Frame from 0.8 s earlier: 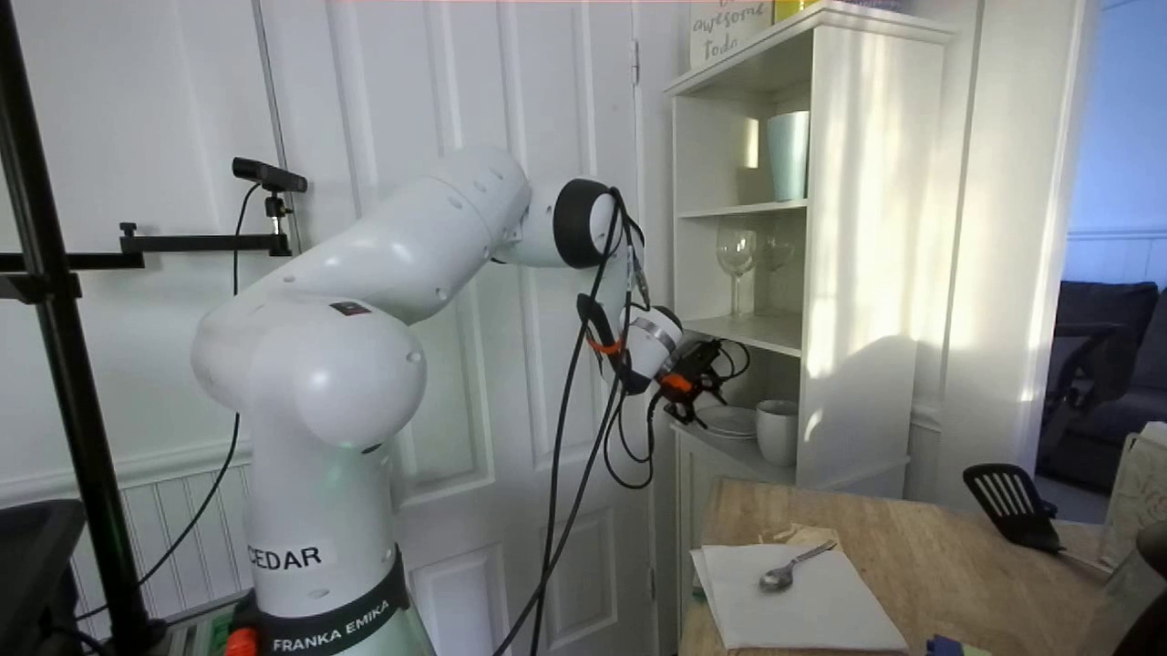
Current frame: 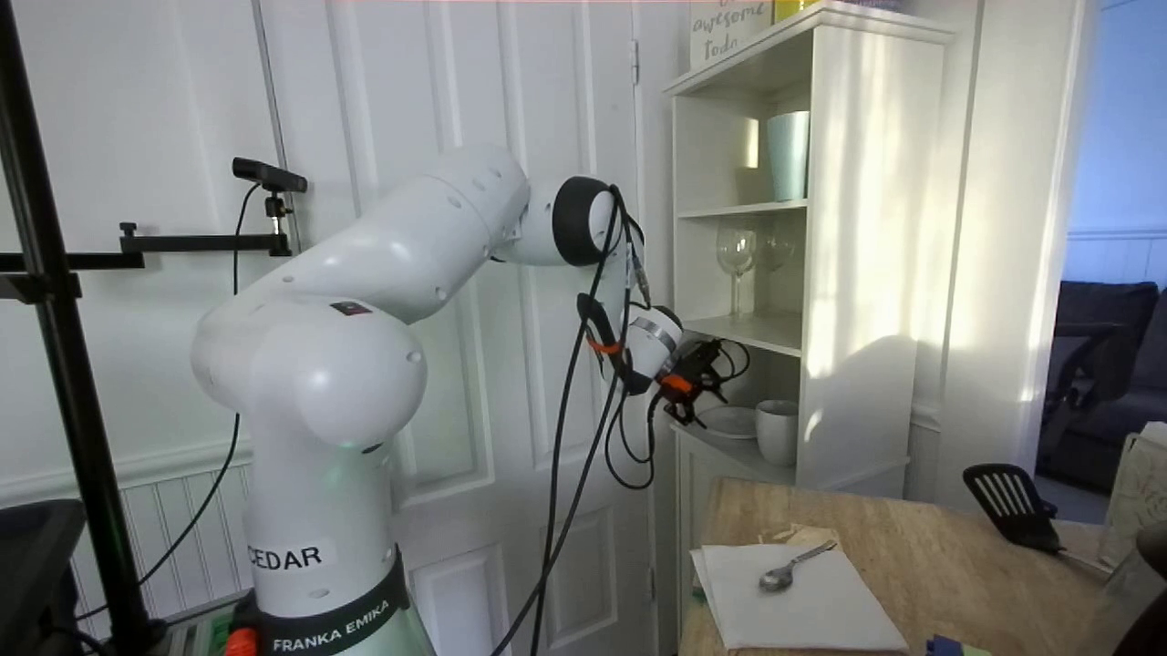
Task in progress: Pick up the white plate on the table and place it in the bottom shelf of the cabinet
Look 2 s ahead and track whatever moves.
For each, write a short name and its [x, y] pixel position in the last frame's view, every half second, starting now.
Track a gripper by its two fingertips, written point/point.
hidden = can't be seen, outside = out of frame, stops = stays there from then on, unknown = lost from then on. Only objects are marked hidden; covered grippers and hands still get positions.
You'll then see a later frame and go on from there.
gripper: [722, 398]/[704, 422] [718, 402]/[698, 424] [682, 377]/[650, 400] [658, 363]/[619, 380] [627, 365]/[590, 379]

